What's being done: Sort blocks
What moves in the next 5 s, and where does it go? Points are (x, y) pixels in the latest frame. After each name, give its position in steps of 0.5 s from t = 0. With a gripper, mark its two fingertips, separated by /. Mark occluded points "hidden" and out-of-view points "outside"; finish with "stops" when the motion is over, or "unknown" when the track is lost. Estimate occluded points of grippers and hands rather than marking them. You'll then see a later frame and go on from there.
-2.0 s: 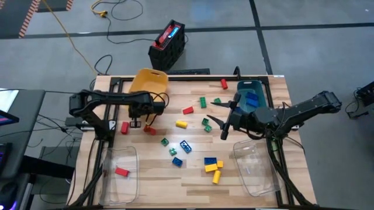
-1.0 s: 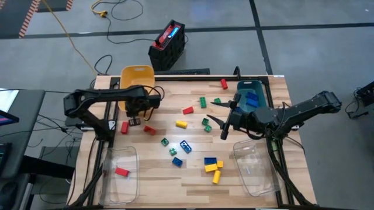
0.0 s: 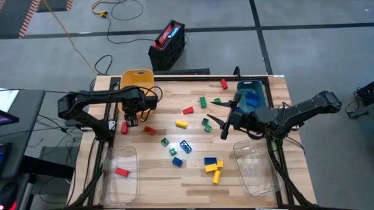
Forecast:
yellow plastic bin: (136, 93) (136, 93) (136, 93) (136, 93) (136, 93) (136, 93) (136, 93) (136, 93) (131, 86) (129, 93) (130, 93)
robot's left gripper: (126, 109)/(127, 115) (133, 115)/(133, 124) (127, 128)/(131, 134) (121, 130)/(127, 133) (121, 126)/(128, 132) (119, 125)/(125, 131) (121, 124)/(126, 130) (122, 123)/(129, 129) (121, 127)/(126, 132) (121, 127)/(126, 132) (120, 130)/(125, 135)

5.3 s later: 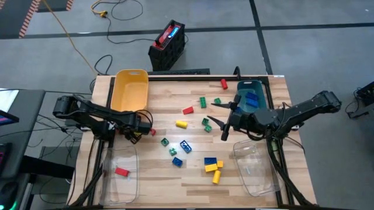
clear plastic bin: (120, 176) (120, 176) (120, 176) (120, 176) (126, 176) stops
red rectangular block: (122, 130) (129, 133) (137, 136) (144, 139) hidden hidden hidden hidden hidden (147, 141) hidden
robot's left gripper: (120, 130)/(126, 134) (123, 131)/(127, 136) (137, 129)/(141, 135) (141, 133)/(140, 141) (143, 136)/(142, 143) (144, 138)/(143, 143) (143, 138)/(143, 142) (146, 138)/(145, 140) (148, 135)/(149, 142) stops

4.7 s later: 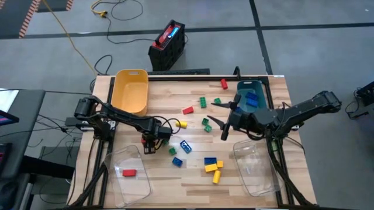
clear plastic bin: (128, 176) (128, 176) (128, 176) (128, 176) (128, 174) (128, 165) (126, 160) stops
red rectangular block: (147, 141) hidden hidden hidden hidden hidden hidden hidden (123, 147) stops
robot's left gripper: (148, 137)/(148, 144) (146, 135)/(146, 140) (148, 143)/(148, 149) (129, 165)/(130, 170) (120, 149)/(119, 160) (123, 138)/(120, 146) (125, 137)/(122, 145) (142, 161)/(144, 170) (143, 177)/(145, 186) (121, 188)/(123, 197) (107, 178)/(109, 188)

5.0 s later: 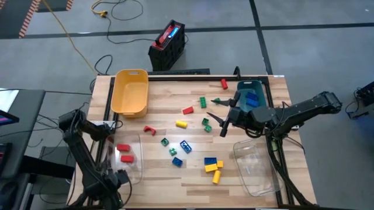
robot's left gripper: (107, 178)/(109, 188) (104, 173)/(105, 182) (112, 169)/(114, 179) (150, 127)/(151, 135) (155, 120)/(156, 127) (156, 115)/(157, 122) (152, 115)/(154, 121) (151, 114)/(153, 121) (151, 114)/(153, 121) (151, 114)/(153, 120) (149, 96)/(152, 102)
robot's right gripper: (207, 112)/(212, 101) (207, 113)/(212, 101) (205, 112)/(210, 101) (203, 118)/(207, 107) (201, 115)/(205, 106) (205, 124)/(208, 116) (202, 124)/(205, 116) (204, 126)/(207, 119) (201, 124)/(203, 119) (202, 124)/(204, 120) (189, 110)/(190, 105)

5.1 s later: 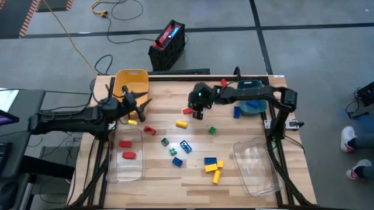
small green block: hidden (179, 94) (174, 94) hidden hidden hidden (245, 156) stops
robot's left gripper: (148, 92)/(152, 98) (145, 85)/(149, 90) (149, 90)/(152, 95) (160, 103)/(161, 109) (163, 108)/(165, 114) (164, 113)/(165, 119) (164, 118)/(164, 124) (169, 113)/(170, 119) (168, 118)/(169, 124) (166, 111)/(167, 117) (159, 110)/(159, 117)
robot's right gripper: (189, 107)/(190, 103) (177, 98)/(178, 94) (173, 98)/(174, 94) (208, 131)/(208, 126) (239, 155)/(241, 150) (244, 160)/(247, 155) (237, 153)/(244, 144) (209, 115)/(215, 107) (192, 107)/(199, 100) (191, 106)/(197, 100) (194, 106)/(200, 100)

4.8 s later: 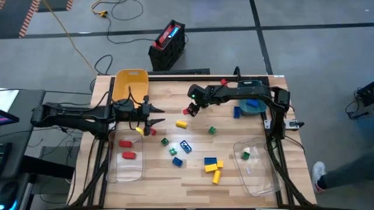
robot's left gripper: (165, 112)/(165, 119) (154, 108)/(155, 115) (154, 111)/(154, 117) (154, 113)/(154, 120) (154, 113)/(154, 119) (154, 112)/(154, 118) (155, 110)/(155, 116) (155, 109)/(156, 116) (155, 111)/(155, 117) (155, 114)/(156, 120) (163, 116)/(164, 122)
robot's right gripper: (191, 106)/(197, 100) (198, 104)/(206, 99) (198, 105)/(206, 100) (199, 106)/(207, 102) (201, 106)/(205, 104) (214, 120)/(217, 117) (250, 156)/(254, 153) (248, 165)/(252, 162) (245, 159)/(254, 154) (232, 133)/(240, 125) (192, 129)/(196, 120)

